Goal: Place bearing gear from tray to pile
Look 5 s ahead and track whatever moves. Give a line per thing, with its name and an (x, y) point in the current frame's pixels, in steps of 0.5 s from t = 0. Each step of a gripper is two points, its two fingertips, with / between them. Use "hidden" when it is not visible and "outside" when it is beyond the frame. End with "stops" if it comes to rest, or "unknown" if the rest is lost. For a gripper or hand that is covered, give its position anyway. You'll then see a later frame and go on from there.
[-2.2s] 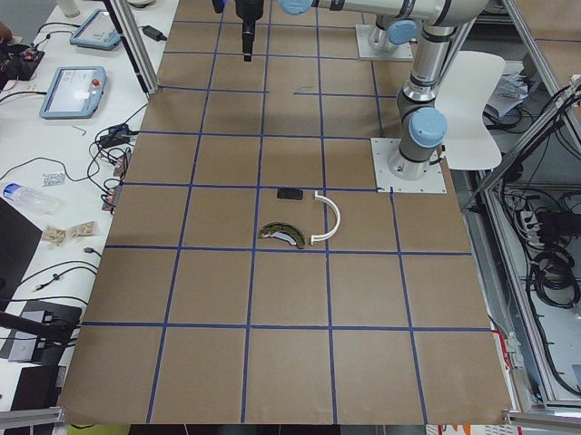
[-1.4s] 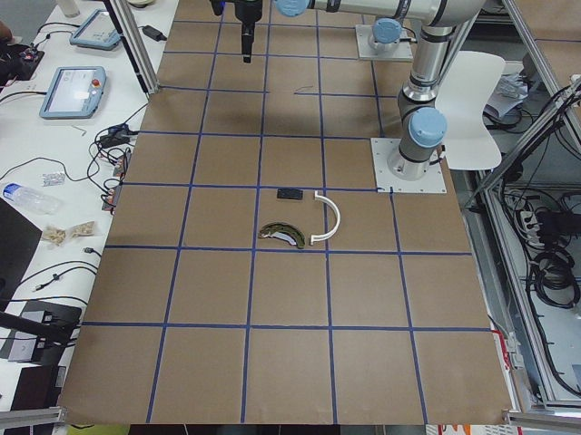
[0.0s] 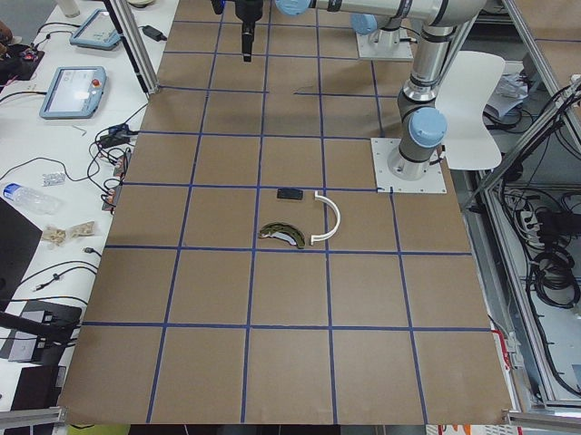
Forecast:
robot's left gripper: (248, 62)/(250, 43) (248, 62)/(250, 43) (248, 62)/(249, 43) (248, 63)/(249, 44) (248, 63)/(249, 44) (247, 63)/(249, 44) (247, 63)/(249, 44) (250, 68)/(251, 49) (257, 90)/(259, 72) (276, 107)/(277, 91) (288, 114)/(288, 99)
robot's right gripper: outside outside outside outside (258, 35)/(258, 32) (273, 77)/(274, 74) (286, 98)/(288, 95) (269, 87)/(274, 76) (255, 49)/(255, 38) (262, 7)/outside outside

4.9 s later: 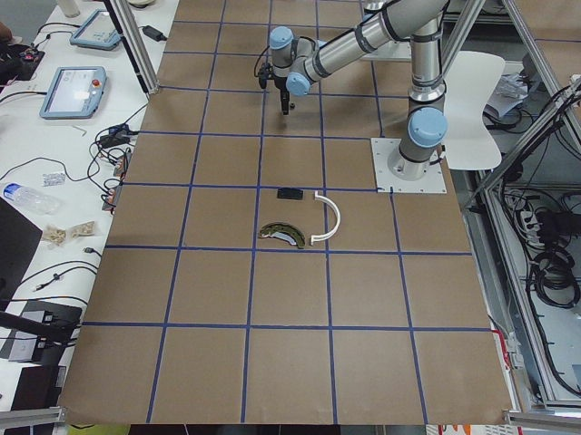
small black bearing gear: (291, 106) (291, 106) (291, 106) (289, 104) (285, 117) (290, 156) (296, 192) (297, 198) (298, 205) stops
robot's left gripper: (286, 114)/(286, 99) (292, 113)/(293, 98) (293, 112)/(293, 103) (290, 107)/(291, 103) (285, 116)/(285, 112) (288, 160)/(288, 155) (299, 201)/(299, 195) (298, 208)/(298, 199) (294, 207)/(294, 187) (287, 192)/(288, 171) (271, 141)/(272, 122)

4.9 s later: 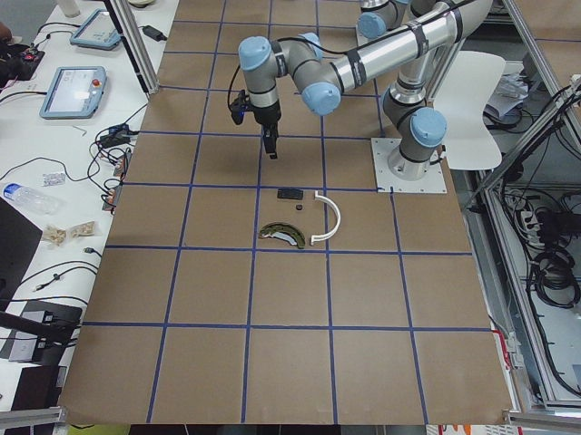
small black bearing gear: hidden hidden hidden hidden (279, 93) (279, 93) (279, 93) (279, 93) (278, 93) (277, 93) (279, 115)
robot's left gripper: (274, 158)/(275, 139) (268, 90)/(267, 73) (272, 69)/(271, 53) (268, 69)/(268, 53) (268, 70)/(267, 54) (268, 89)/(268, 74) (271, 100)/(271, 86) (276, 101)/(276, 88) (278, 101)/(278, 92) (276, 96)/(277, 92) (277, 108)/(278, 105)
robot's right gripper: outside (259, 26)/(257, 24) (267, 62)/(267, 59) (279, 84)/(280, 81) (268, 75)/(270, 64) (259, 39)/(261, 26) (286, 3)/outside outside outside outside outside

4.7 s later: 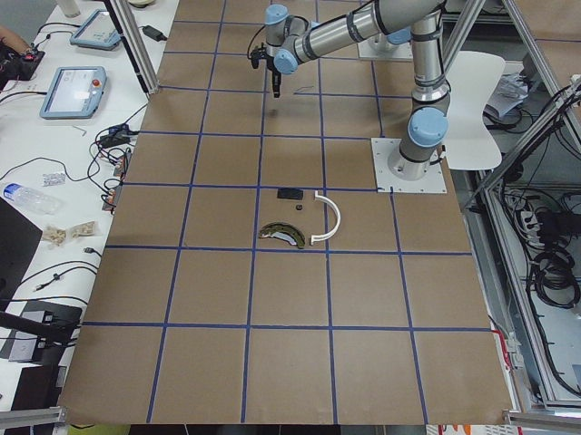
small black bearing gear: (277, 93) (280, 133) (283, 172) (286, 202) (291, 209) (295, 216) stops
robot's left gripper: (277, 97)/(277, 94) (278, 126)/(279, 123) (283, 173)/(284, 168) (287, 210)/(288, 204) (292, 217)/(293, 211) (287, 217)/(291, 199) (269, 170)/(273, 150) (264, 91)/(264, 74) (266, 77)/(264, 60) (256, 74)/(255, 55) (256, 74)/(256, 55)

